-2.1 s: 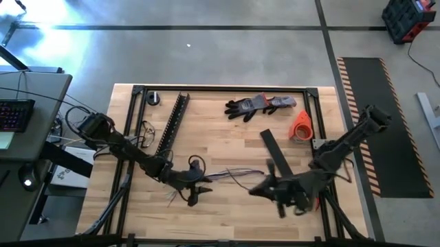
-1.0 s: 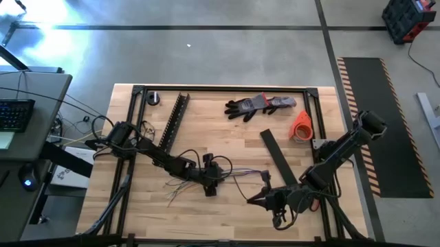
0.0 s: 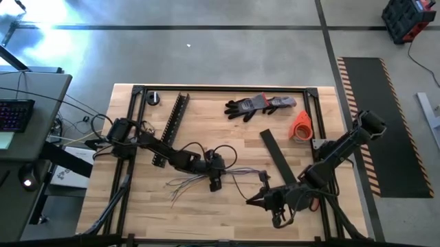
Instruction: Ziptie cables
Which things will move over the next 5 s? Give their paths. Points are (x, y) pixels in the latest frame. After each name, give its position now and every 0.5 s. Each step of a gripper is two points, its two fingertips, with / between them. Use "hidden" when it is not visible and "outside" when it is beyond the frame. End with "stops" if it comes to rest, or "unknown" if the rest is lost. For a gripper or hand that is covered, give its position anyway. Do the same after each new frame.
black zip tie: (239, 190) (237, 186) (235, 184) (238, 189) (243, 202) (239, 191) (235, 180) (230, 169) stops
robot's left gripper: (225, 172)/(225, 172) (228, 173)/(228, 173) (227, 170)/(227, 174) (224, 166)/(226, 175) (223, 169)/(223, 170) (227, 171)/(227, 171) (230, 174)/(230, 174) (228, 174)/(228, 180) (234, 175)/(234, 181) (236, 176)/(237, 180) (237, 179)/(237, 180)
robot's right gripper: (246, 203)/(246, 203) (238, 198)/(238, 198) (236, 195)/(236, 195) (241, 201)/(241, 201) (250, 208)/(250, 208) (242, 198)/(242, 198) (233, 196)/(233, 196) (233, 186)/(233, 186) (232, 183)/(232, 183) stops

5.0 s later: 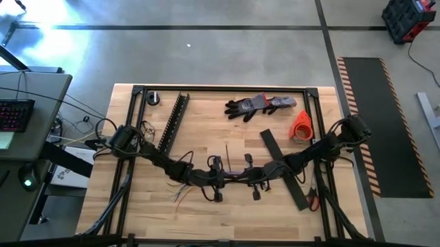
robot's left gripper: (237, 179)/(237, 180) (236, 179)/(236, 179) (236, 181)/(237, 182) (237, 178)/(237, 186) (237, 175)/(237, 182) (232, 168)/(233, 175) (238, 178)/(238, 186) stops
robot's right gripper: (232, 181)/(232, 181) (235, 183)/(234, 176) (237, 182)/(236, 172) (237, 181)/(236, 174) (238, 183)/(237, 176) (239, 185)/(239, 184) (238, 184)/(238, 184) (238, 184)/(238, 184) (244, 178)/(244, 178) (238, 185)/(238, 185) (236, 184)/(236, 184)

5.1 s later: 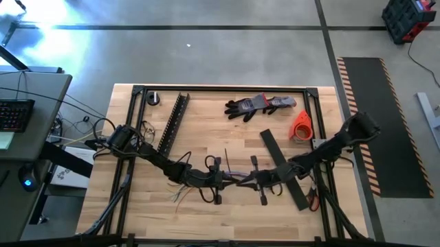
robot's left gripper: (238, 181)/(238, 181) (238, 181)/(238, 181) (238, 182)/(238, 182) (236, 183)/(236, 183) (227, 187)/(227, 187) (228, 187)/(228, 187) (236, 175)/(237, 182) (242, 177)/(242, 181) (241, 180)/(241, 180) stops
robot's right gripper: (236, 186)/(236, 186) (235, 183)/(235, 183) (238, 177)/(238, 177) (242, 198)/(239, 191) (233, 205)/(228, 200) (232, 192)/(232, 192) (239, 175)/(239, 175) (236, 177)/(236, 177) (237, 176)/(237, 175) (243, 181)/(243, 171) (237, 182)/(237, 181)

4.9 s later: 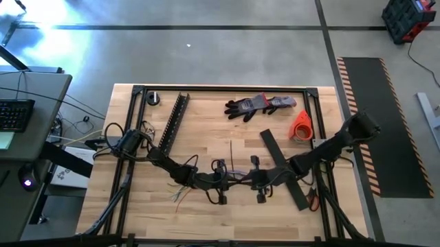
black zip tie: (233, 169) (232, 167) (232, 167) (231, 166) (230, 169) (228, 171) (225, 171) (224, 171) stops
robot's left gripper: (241, 181)/(241, 181) (241, 182)/(241, 182) (238, 187)/(238, 187) (238, 187)/(238, 187) (237, 187)/(237, 187) (232, 183)/(232, 183) (226, 178)/(226, 178) stops
robot's right gripper: (238, 182)/(238, 182) (237, 178)/(237, 178) (234, 152)/(236, 146) (227, 151)/(229, 144) (227, 155)/(227, 155) (230, 158)/(230, 158) (227, 160)/(227, 160) (224, 161)/(224, 161) (222, 161)/(222, 161) stops

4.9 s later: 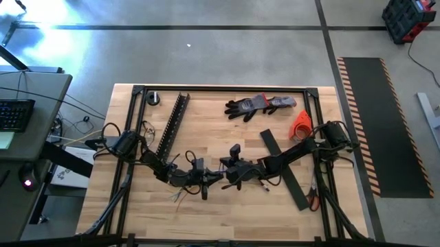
robot's right gripper: (220, 160)/(220, 160) (220, 161)/(220, 161) (219, 165)/(219, 165) (220, 160)/(220, 160) (220, 161)/(220, 161) (219, 164)/(219, 164) (219, 167)/(219, 167) (219, 174)/(219, 174) (224, 172)/(222, 167) (229, 185)/(230, 175) (231, 185)/(234, 174)

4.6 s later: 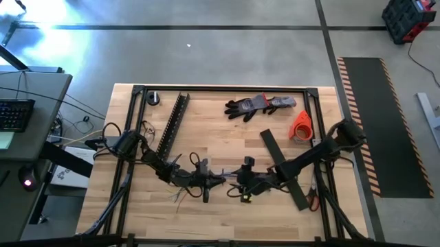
robot's left gripper: (226, 180)/(226, 180) (230, 178)/(230, 178) (231, 177)/(231, 177) (231, 176)/(231, 176) (232, 180)/(232, 181) (227, 169)/(227, 177) (224, 179)/(224, 184) (226, 178)/(225, 183) (234, 176)/(231, 184) (232, 179)/(231, 182) (231, 179)/(231, 180)

